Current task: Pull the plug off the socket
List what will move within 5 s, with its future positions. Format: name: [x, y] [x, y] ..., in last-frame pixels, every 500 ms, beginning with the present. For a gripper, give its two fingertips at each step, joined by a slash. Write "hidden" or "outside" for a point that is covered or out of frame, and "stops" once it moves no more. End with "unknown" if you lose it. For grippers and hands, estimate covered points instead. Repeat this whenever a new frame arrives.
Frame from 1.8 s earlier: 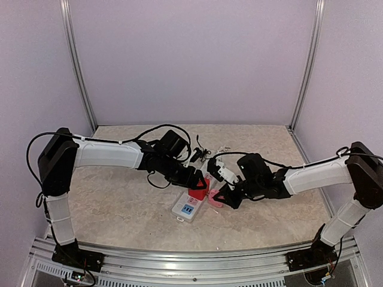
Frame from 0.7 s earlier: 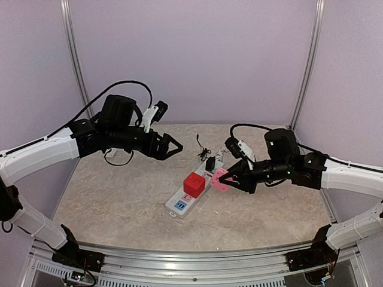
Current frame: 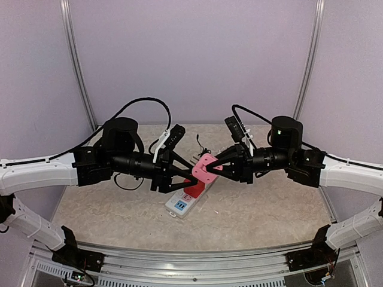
pink plug adapter: [206, 168] [205, 170] [204, 170] [203, 170] [202, 174] [201, 176] [202, 177] [201, 177] [201, 175] stops
robot's left gripper: [195, 170]/[197, 182] [199, 176]/[200, 179] [198, 175]/[198, 178] [194, 170]/[195, 181] [180, 155]/[181, 166] [187, 161]/[189, 171] [192, 163]/[192, 175] [198, 166]/[199, 177] [202, 167]/[206, 178] [191, 156]/[194, 168] [197, 165]/[199, 173]
robot's right gripper: [207, 168]/[207, 165] [205, 172]/[204, 166] [209, 170]/[209, 164] [210, 170]/[209, 166] [209, 173]/[209, 170] [209, 175]/[208, 171] [208, 176]/[207, 173] [207, 176]/[207, 173] [207, 173]/[207, 170] stops

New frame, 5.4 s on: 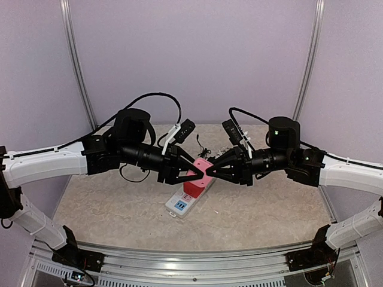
pink plug adapter: [200, 172] [200, 172] [200, 171] [191, 159] [157, 151] [131, 151] [126, 154] stops
robot's left gripper: [200, 167]/[202, 175] [193, 166]/[194, 174] [195, 170]/[195, 174] [184, 157]/[184, 159] [143, 151]/[145, 150] [125, 151]/[127, 150] [122, 155]/[126, 152] [119, 150]/[128, 145] [170, 143]/[183, 145] [197, 157]/[210, 162] [201, 161]/[213, 167]
robot's right gripper: [207, 172]/[207, 169] [207, 172]/[206, 169] [207, 171]/[206, 168] [208, 173]/[211, 155] [214, 171]/[219, 153] [215, 173]/[220, 155] [215, 172]/[221, 154] [215, 173]/[221, 156] [224, 160]/[237, 149] [240, 155]/[256, 150] [241, 158]/[256, 152]

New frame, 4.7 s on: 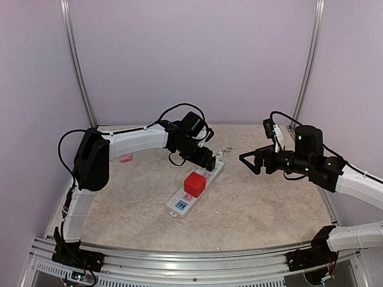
black power adapter with cord: [210, 164] [211, 164] [210, 166] [206, 182] [209, 190] stops
red cube plug: [194, 185] [195, 185] [191, 186] [181, 202] [182, 208] [182, 208] [180, 209] [179, 209] stops
white power strip: [195, 189] [196, 189] [193, 190] [186, 205] [187, 210] [187, 210] [185, 211] [184, 211] stops
robot's left gripper: [199, 159]/[211, 165] [205, 160]/[216, 165] [209, 164]/[214, 167] [206, 181]/[211, 184] [209, 187]/[214, 191] [209, 187]/[214, 191] [207, 186]/[212, 190] [206, 186]/[210, 190] stops
robot's right gripper: [241, 157]/[256, 151] [241, 157]/[257, 152] [240, 162]/[256, 157] [232, 181]/[245, 179] [224, 186]/[231, 187] [219, 191]/[224, 191] [216, 189]/[220, 189] [215, 189]/[219, 189] stops

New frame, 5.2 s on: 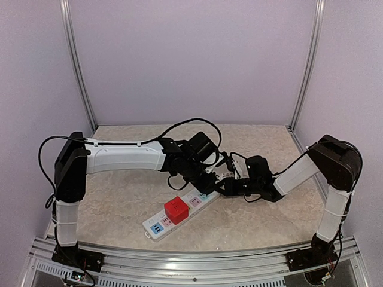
black power adapter with cord: [208, 187] [205, 172] [185, 156] [161, 161] [138, 170] [116, 178] [114, 181] [113, 183] stops
robot's left gripper: [208, 183]/[213, 187] [204, 168]/[208, 171] [182, 151]/[187, 153] [142, 169]/[147, 168] [117, 175]/[122, 173] [112, 177]/[116, 173] [105, 181]/[114, 173] [106, 168]/[118, 160] [140, 159]/[158, 163] [161, 194]/[180, 208] [169, 202]/[186, 217]
robot's right gripper: [214, 188]/[217, 188] [213, 189]/[222, 189] [217, 185]/[228, 185] [218, 184]/[229, 185] [218, 184]/[229, 184] [218, 184]/[229, 184] [218, 183]/[229, 183] [217, 178]/[228, 177] [218, 179]/[229, 177] [219, 182]/[229, 180] [219, 183]/[229, 181]

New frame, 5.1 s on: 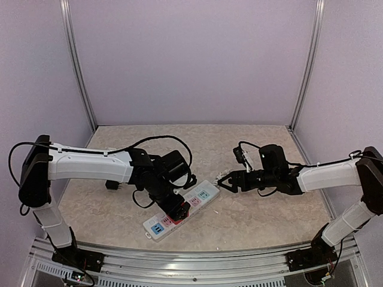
red cube plug: [177, 210] [182, 207] [188, 204] [192, 202] [192, 202] [193, 202] [193, 202] stops
white power strip: [181, 211] [186, 208] [192, 205] [195, 203] [196, 203] [196, 203] [197, 203] stops
robot's left gripper: [169, 203]/[185, 217] [173, 202]/[184, 213] [182, 198]/[193, 208] [188, 197]/[199, 207] [188, 197]/[200, 207] [189, 196]/[200, 207] [189, 196]/[200, 207] [191, 196]/[202, 207] stops
robot's right gripper: [219, 183]/[229, 181] [216, 185]/[226, 185] [206, 188]/[210, 189] [204, 190]/[205, 190] [199, 189]/[200, 189] [192, 183]/[192, 184] [191, 183]/[191, 183] [198, 182]/[198, 183] [203, 191]/[203, 191] [209, 193]/[209, 193] [209, 194]/[209, 194]

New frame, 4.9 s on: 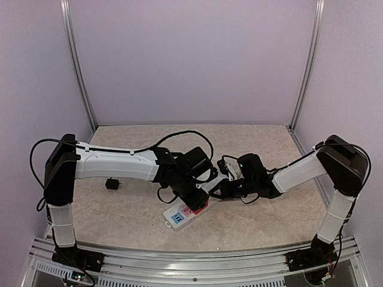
red cube plug: [196, 201] [195, 199] [194, 199] [194, 198] [200, 196] [202, 185] [186, 170] [169, 161] [140, 175] [135, 193] [134, 202]
robot's left gripper: [192, 195]/[203, 206] [190, 194]/[202, 204] [191, 193]/[202, 204] [190, 192]/[202, 203] [194, 189]/[206, 201] [195, 178]/[207, 188] [181, 164]/[193, 169] [162, 156]/[172, 157] [133, 181]/[143, 176] [129, 200]/[138, 194] [130, 203]/[140, 197]
robot's right gripper: [209, 194]/[210, 194] [208, 193]/[209, 193] [208, 193]/[208, 193] [207, 193]/[208, 193] [207, 193]/[207, 193] [207, 192]/[207, 192] [208, 185]/[215, 185] [209, 174]/[221, 171] [213, 180]/[225, 177] [211, 181]/[222, 179] [210, 181]/[221, 179]

